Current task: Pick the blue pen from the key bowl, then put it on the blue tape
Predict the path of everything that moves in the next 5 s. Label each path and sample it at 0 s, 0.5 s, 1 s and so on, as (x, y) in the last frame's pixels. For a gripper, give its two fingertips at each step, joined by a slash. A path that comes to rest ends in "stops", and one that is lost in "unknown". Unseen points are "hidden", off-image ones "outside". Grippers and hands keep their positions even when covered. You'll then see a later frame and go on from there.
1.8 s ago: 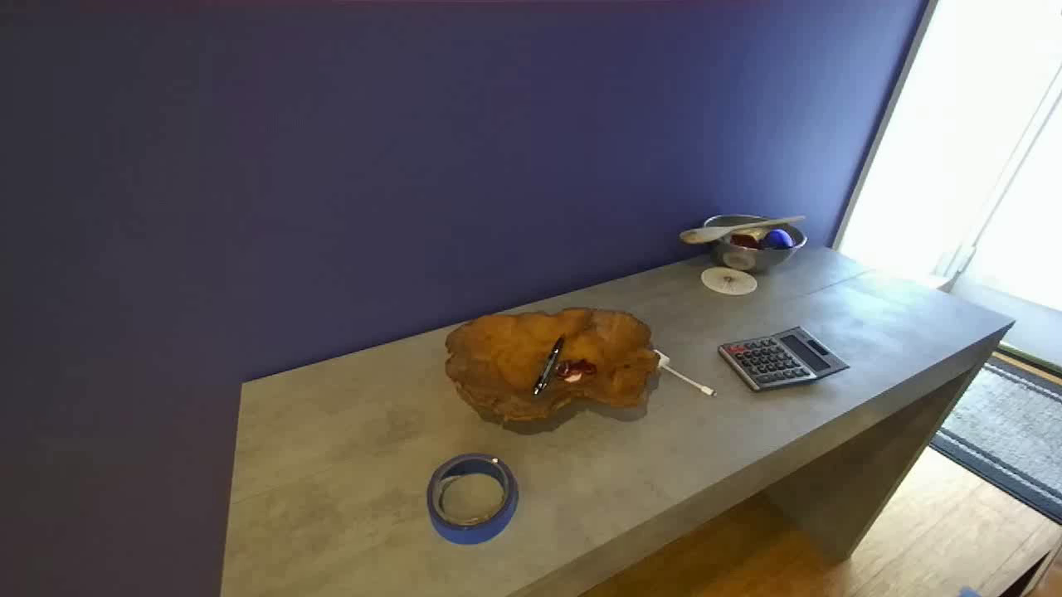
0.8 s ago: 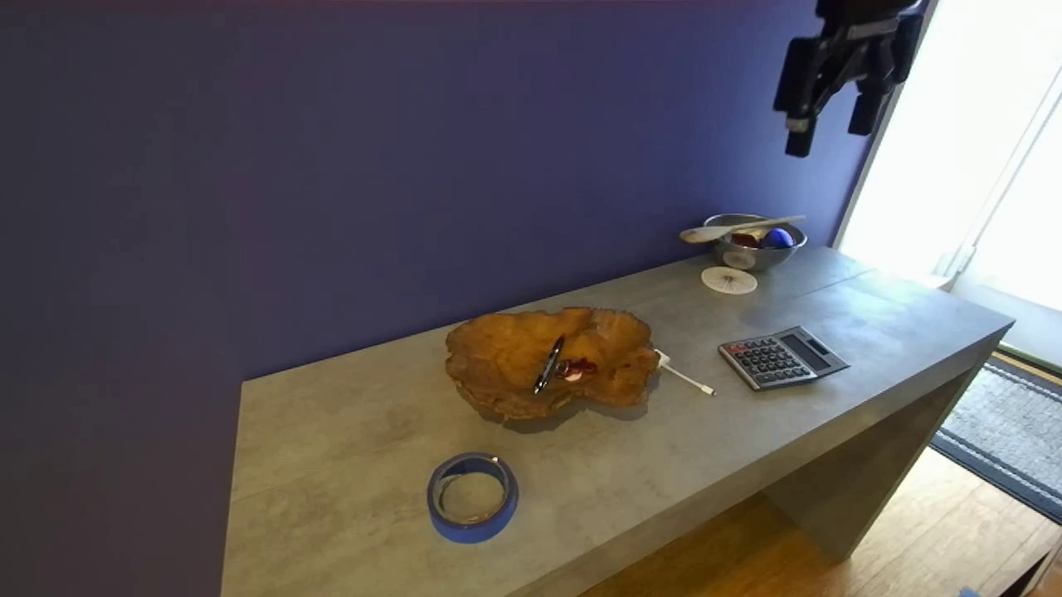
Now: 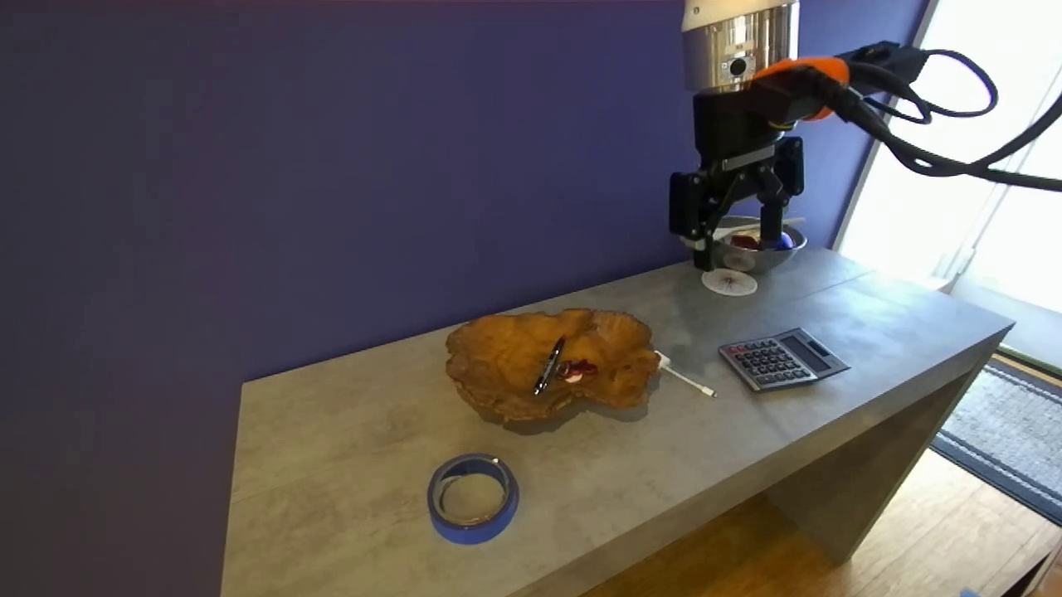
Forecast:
dark blue pen: (548, 366) (548, 366) (548, 366) (548, 366) (547, 366) (547, 366) (546, 366) (545, 365) (543, 366) (533, 356) (511, 334)
gripper: (766, 240)/(704, 266) (706, 263)/(639, 272) (606, 325)/(540, 315) (591, 348)/(526, 344) (581, 357)/(519, 347) (567, 369)/(535, 362) (564, 374)/(552, 372) (558, 367)/(524, 358) (550, 374)/(526, 368) (540, 373)/(529, 370) (514, 328)/(505, 326)

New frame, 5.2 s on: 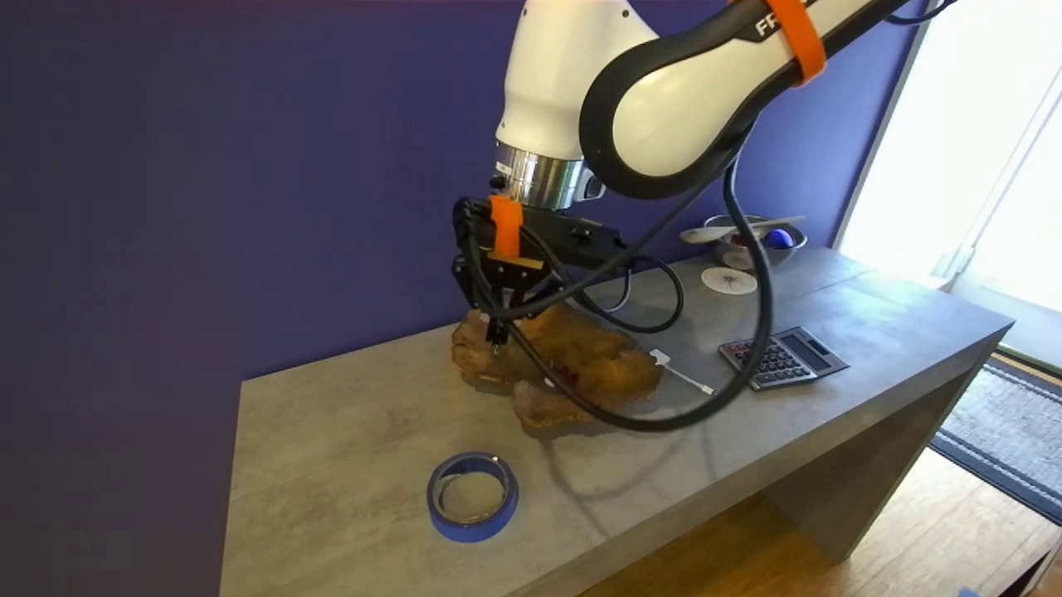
dark blue pen: (499, 323) (490, 415) (493, 471) (498, 488) stops
gripper: (501, 339)/(491, 337) (487, 420)/(476, 421) (493, 476)/(481, 478) (499, 493)/(489, 496) (499, 487)/(461, 498) (482, 380)/(395, 366) (506, 365)/(420, 348) stops

